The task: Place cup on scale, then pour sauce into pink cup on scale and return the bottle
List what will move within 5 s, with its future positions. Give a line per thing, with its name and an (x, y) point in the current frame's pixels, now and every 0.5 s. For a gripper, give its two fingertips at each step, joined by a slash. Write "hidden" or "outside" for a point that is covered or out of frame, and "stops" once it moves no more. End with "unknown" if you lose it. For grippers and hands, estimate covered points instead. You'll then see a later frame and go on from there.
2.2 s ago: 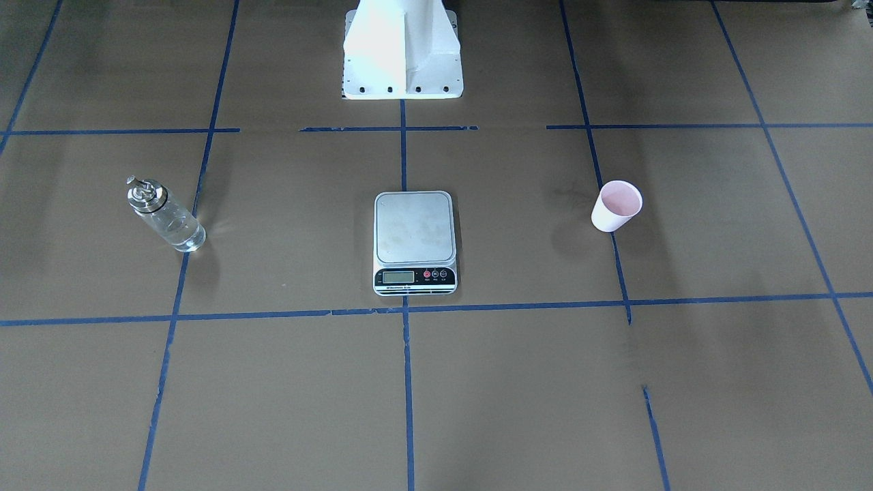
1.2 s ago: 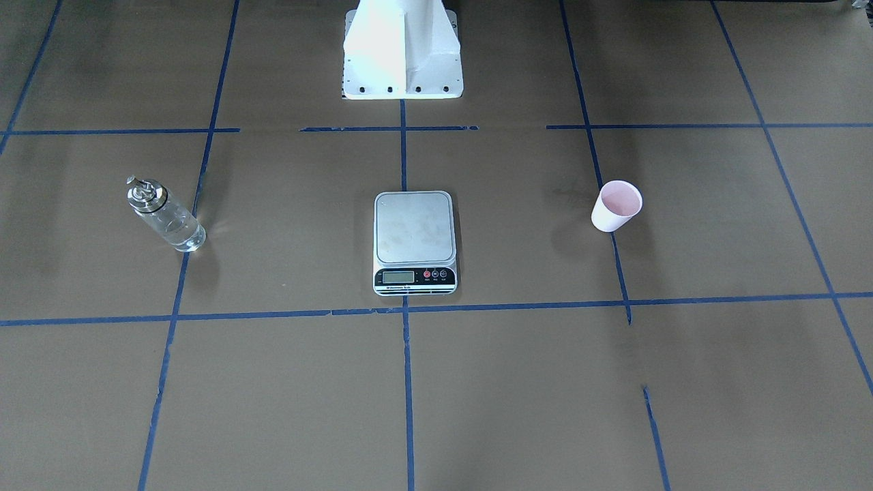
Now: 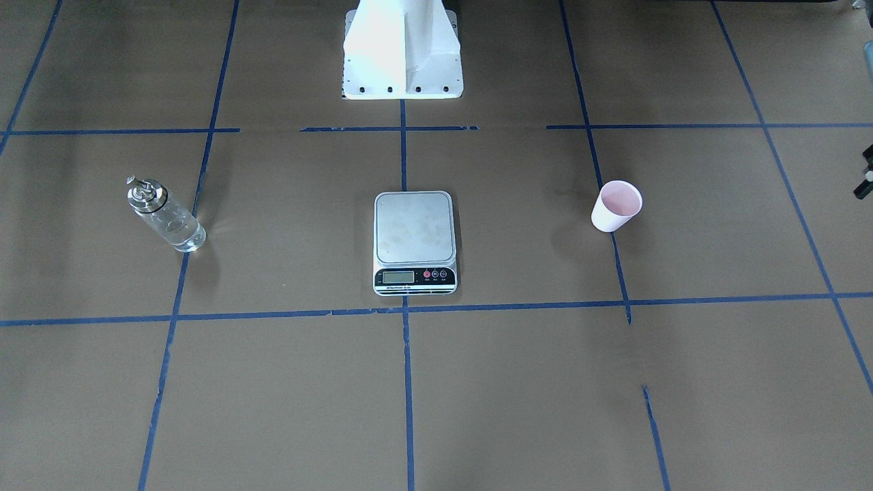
pink cup: (617, 206) (617, 206) (617, 206) (615, 205) (613, 205) (593, 201) (539, 198) (426, 208) (408, 221) stops
right gripper: (857, 196)/(872, 200) (765, 203)/(784, 207) (673, 209)/(697, 213) (646, 207)/(664, 211) (635, 203)/(645, 207) (611, 199)/(618, 202) (558, 197)/(564, 199) (443, 205)/(450, 208) (427, 220)/(434, 221) (426, 217)/(453, 219) (441, 215)/(484, 218)

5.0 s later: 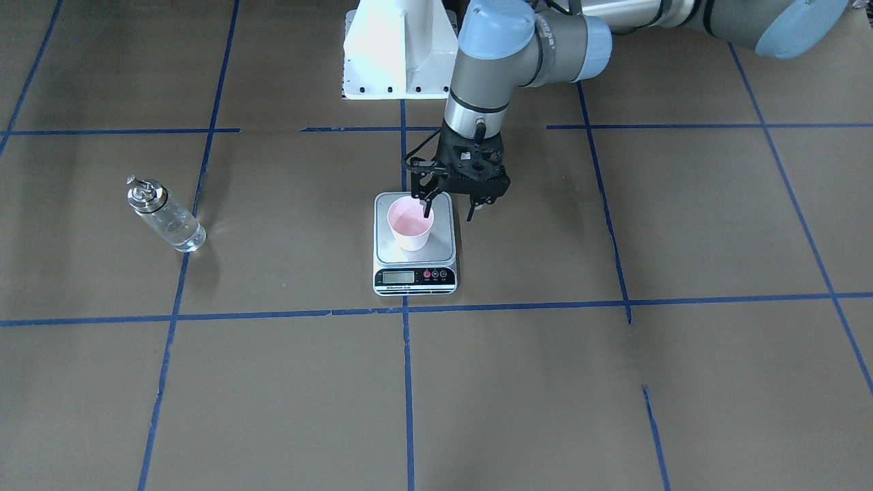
left gripper: outside outside outside (157, 167)/(221, 163) (163, 174)/(220, 170) (156, 183)/(212, 178) (140, 191)/(199, 187) (128, 200)/(188, 196) (141, 210)/(201, 207) (142, 215)/(203, 213) (140, 218)/(200, 216)
right gripper: (426, 215)/(469, 218) (582, 210)/(615, 212) (738, 204)/(762, 206) (855, 199)/(872, 202) outside outside outside outside outside outside outside

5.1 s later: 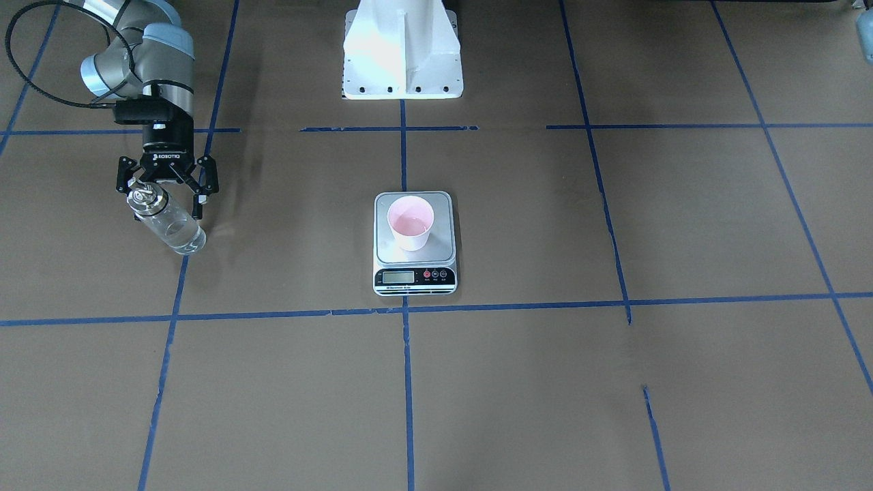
clear glass bottle with metal spout: (168, 220) (169, 215) (170, 211) (180, 207) (199, 204) (219, 200) (261, 200) (283, 206) (304, 213) (311, 216) (314, 215)
left gripper: (139, 218)/(199, 217) (141, 216)/(197, 215) (142, 214)/(195, 212) (154, 212)/(204, 210) (173, 209)/(225, 208) (195, 207)/(246, 206) (239, 200)/(288, 207) (273, 203)/(309, 212) (305, 208)/(329, 217) (318, 211)/(335, 221) (325, 211)/(337, 225)

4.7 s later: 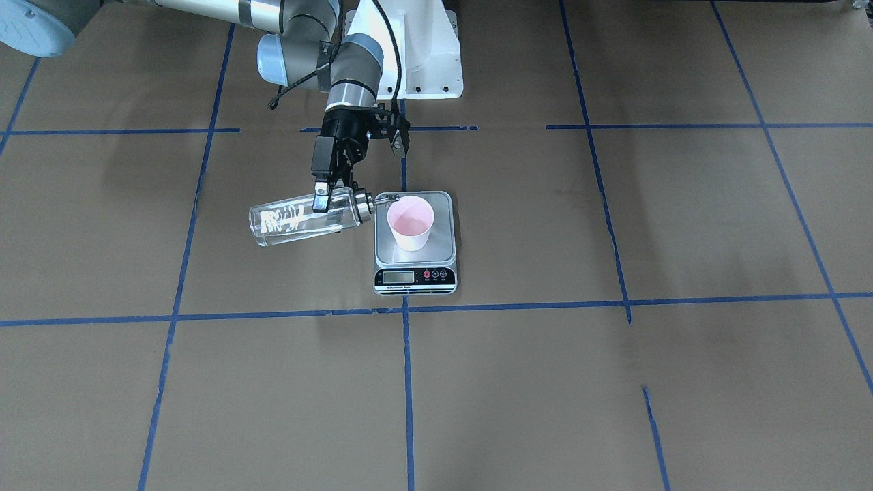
clear glass bottle with metal spout: (311, 217) (316, 215) (321, 213) (322, 211) (323, 209) (322, 209) (319, 209) (316, 210) (321, 208) (332, 203) (315, 196)
left gripper: (321, 211)/(336, 222) (327, 210)/(338, 227) (333, 209)/(340, 230) (335, 207)/(340, 229) (336, 205)/(341, 227) (334, 204)/(341, 226) (329, 202)/(340, 224) (324, 201)/(340, 223) (321, 200)/(346, 218) (319, 200)/(356, 210) (295, 198)/(340, 200)

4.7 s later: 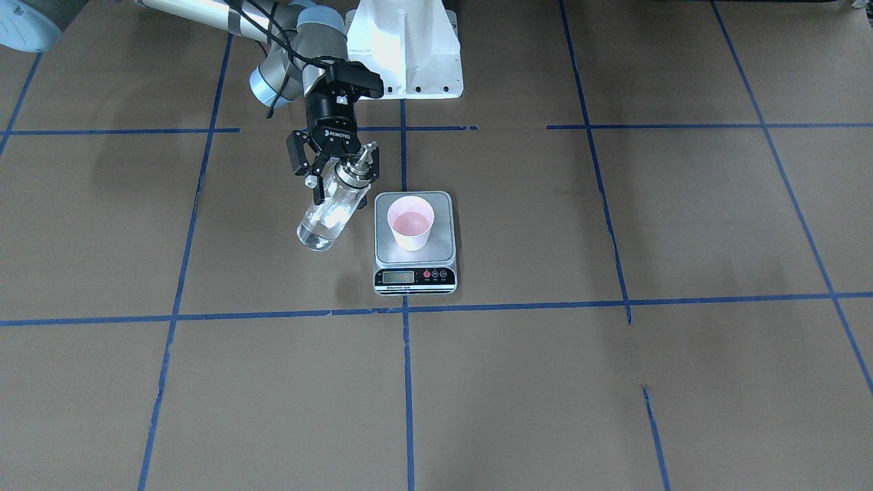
clear glass bottle with metal spout: (336, 202) (303, 193) (261, 194) (199, 214) (186, 219) (180, 222) (177, 225) (176, 226) stops
left gripper: (318, 200)/(360, 207) (282, 197)/(329, 197) (237, 202)/(286, 197) (174, 220)/(223, 218) (160, 225)/(208, 223) (153, 228)/(201, 225) (150, 230)/(197, 227) (148, 232)/(195, 230) (147, 233)/(194, 232) (140, 233)/(194, 233) (134, 232)/(194, 232)

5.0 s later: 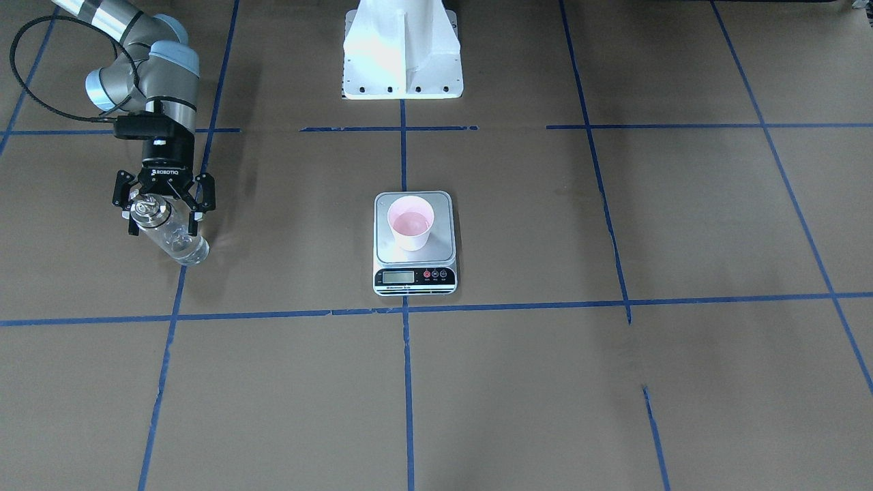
left gripper: (134, 233)/(194, 233) (137, 222)/(197, 222) (141, 210)/(201, 210) (144, 198)/(205, 198) (118, 197)/(180, 196) (91, 196)/(156, 194) (78, 195)/(143, 194) outside outside outside outside

